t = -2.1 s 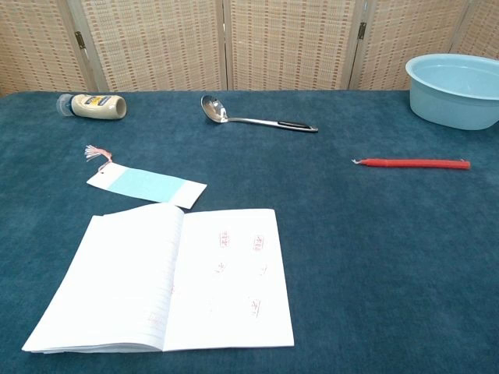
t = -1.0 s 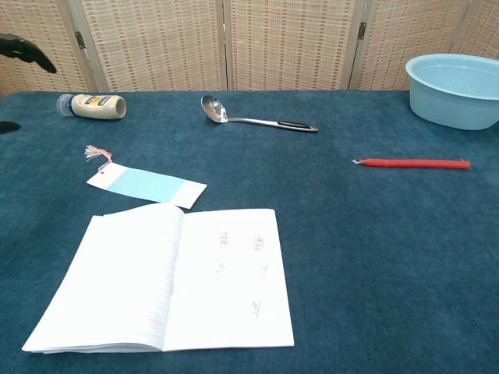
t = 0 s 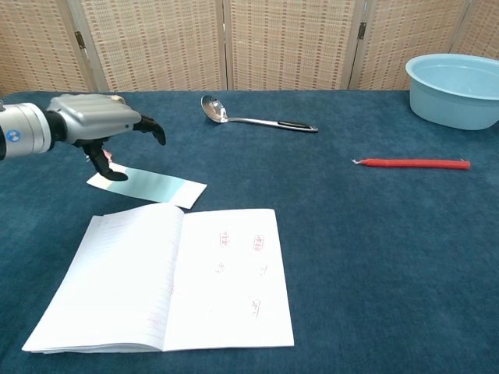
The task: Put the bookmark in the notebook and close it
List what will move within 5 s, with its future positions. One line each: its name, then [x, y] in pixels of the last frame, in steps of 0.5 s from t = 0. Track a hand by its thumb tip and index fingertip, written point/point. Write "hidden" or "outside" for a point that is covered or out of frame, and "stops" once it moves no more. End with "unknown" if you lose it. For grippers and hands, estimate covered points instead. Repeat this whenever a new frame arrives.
teal and white bookmark with tassel: [147, 185] [147, 185] [147, 185] [147, 185] [147, 185] [146, 184] [148, 175] [172, 163] [216, 205] [230, 261] [226, 273]
five-fingered robot hand: [126, 178]/[164, 143] [126, 194]/[162, 162] [126, 199]/[161, 170] [129, 199]/[161, 173] [133, 197]/[161, 174] [132, 195]/[160, 172] [132, 187]/[159, 164] [150, 173]/[184, 147] [184, 207]/[234, 180] [198, 254]/[253, 236] [193, 262]/[249, 251]

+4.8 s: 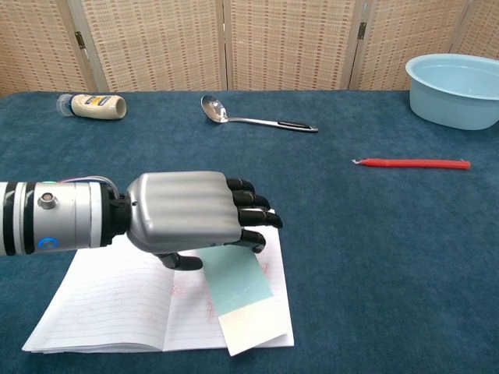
teal and white bookmark with tassel: [233, 273] [214, 272] [216, 271] [217, 271] [217, 271] [217, 271] [217, 271] [212, 271] [203, 272] stops
five-fingered robot hand: [201, 263]/[257, 251] [182, 259]/[237, 251] [176, 254]/[240, 245] [182, 248]/[235, 244] [200, 276]/[251, 277] [229, 297]/[276, 294] [223, 298]/[264, 294] [211, 299]/[249, 295] [196, 305]/[235, 299] [200, 301]/[237, 297] [192, 242]/[223, 242]

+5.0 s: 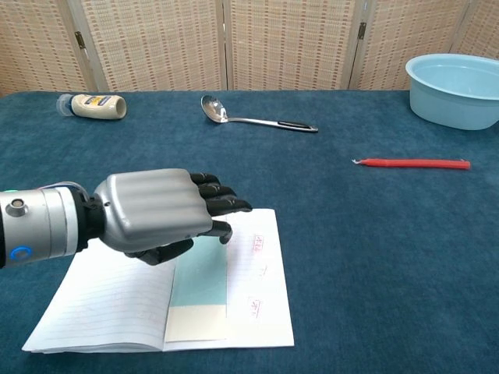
five-fingered robot hand: [192, 242]/[223, 242] [188, 203]/[218, 200] [181, 194]/[209, 191] [182, 204]/[203, 202] [181, 209]/[206, 205] [175, 189]/[212, 173] [126, 183]/[168, 138] [87, 209]/[137, 146] [53, 264]/[116, 194] [25, 316]/[101, 238] [20, 338]/[103, 254]

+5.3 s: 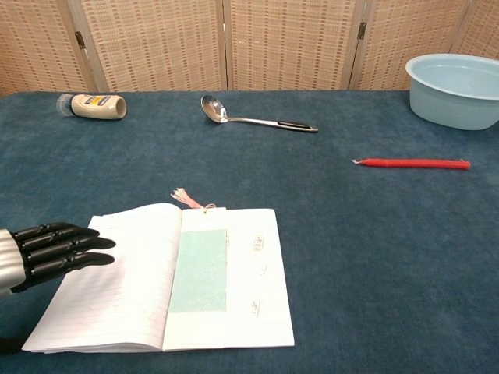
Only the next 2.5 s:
teal and white bookmark with tassel: [199, 277] [205, 276] [218, 268] [226, 265] hidden hidden
lined notebook with white and orange cover: [165, 281] [171, 279] [185, 266] [217, 255] [246, 258] [256, 263]
five-fingered robot hand: [30, 344]/[114, 260] [40, 342]/[126, 253] [61, 319]/[140, 222] [133, 267]/[201, 156] [222, 248]/[291, 139] [210, 209]/[262, 108]

